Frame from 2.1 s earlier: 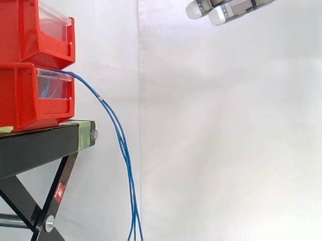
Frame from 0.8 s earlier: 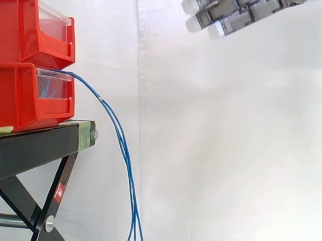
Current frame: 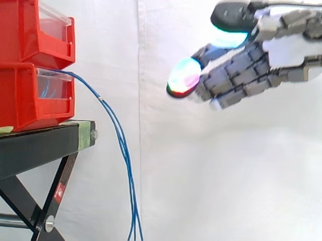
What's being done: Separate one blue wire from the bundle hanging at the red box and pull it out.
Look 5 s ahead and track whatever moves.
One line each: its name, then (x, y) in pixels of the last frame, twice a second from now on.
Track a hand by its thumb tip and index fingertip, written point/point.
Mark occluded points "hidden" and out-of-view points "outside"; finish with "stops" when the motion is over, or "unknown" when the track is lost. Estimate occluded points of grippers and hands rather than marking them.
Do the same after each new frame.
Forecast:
five-fingered robot hand: (217, 36)/(177, 84) (182, 81)/(150, 119) (152, 112)/(125, 142) (130, 122)/(104, 147) (114, 114)/(90, 140) (105, 96)/(82, 128) (98, 87)/(82, 122) (98, 91)/(88, 124) (96, 86)/(87, 116) (93, 84)/(87, 112) (93, 89)/(89, 112)

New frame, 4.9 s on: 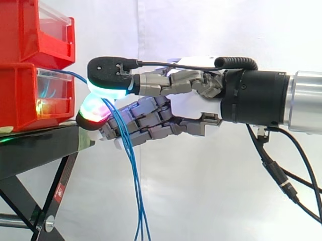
blue wire bundle: (130, 151) (132, 151) (131, 151) (132, 151) (129, 151) (128, 151) (128, 151) (128, 151) (128, 152) (128, 154) (134, 157)
five-fingered robot hand: (93, 88)/(89, 112) (94, 92)/(90, 112) (94, 92)/(90, 112) (94, 90)/(90, 112) (96, 81)/(88, 111) (96, 86)/(88, 111) (95, 85)/(88, 111) (94, 89)/(88, 111) (93, 90)/(89, 112) (94, 93)/(91, 116) (101, 100)/(99, 124)

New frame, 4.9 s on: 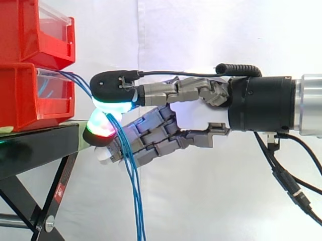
blue wire bundle: (130, 159) (150, 151) (181, 130) (188, 122) (180, 122) (170, 122) (173, 125) (179, 125) (201, 110) (212, 105) (217, 106)
five-fingered robot hand: (99, 103)/(97, 127) (108, 87)/(106, 111) (125, 58)/(123, 82) (127, 40)/(124, 67) (125, 41)/(121, 68) (122, 45)/(117, 72) (121, 46)/(116, 73) (121, 47)/(115, 74) (121, 48)/(115, 75) (123, 50)/(117, 78) (127, 57)/(122, 85)

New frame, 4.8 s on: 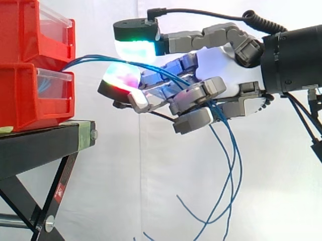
blue wire bundle: (213, 106) (224, 106) (236, 101) (253, 72) (246, 53) (241, 54) (240, 60) stops
five-fingered robot hand: (124, 52)/(118, 80) (131, 64)/(129, 91) (140, 68)/(141, 95) (156, 44)/(158, 71) (146, 13)/(146, 40) (144, 7)/(142, 34) (145, 8)/(141, 37) (146, 7)/(140, 37) (146, 7)/(140, 37) (145, 9)/(140, 37) (146, 15)/(140, 37)

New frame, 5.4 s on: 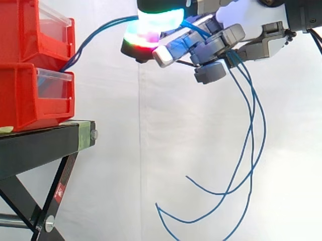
five-fingered robot hand: (148, 23)/(140, 38) (146, 11)/(140, 38) (145, 11)/(140, 38) (144, 10)/(139, 37) (144, 12)/(140, 38) (144, 13)/(139, 38) (145, 15)/(138, 37) (146, 13)/(139, 36) (146, 8)/(140, 35) (145, 6)/(140, 33) (144, 16)/(138, 30)

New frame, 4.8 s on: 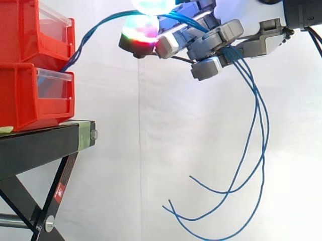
blue wire bundle: (238, 59) (228, 58) (229, 58) (232, 59) (232, 59) (232, 59) (232, 59) (233, 59) (235, 61) stops
five-fingered robot hand: (143, 8)/(139, 32) (145, 28)/(137, 27) (144, 1)/(138, 28) (143, 5)/(140, 32) (143, 7)/(140, 33) (144, 7)/(140, 33) (144, 6)/(140, 32) (144, 7)/(139, 33) (146, 7)/(142, 36) (147, 5)/(142, 37) (146, 3)/(141, 36)

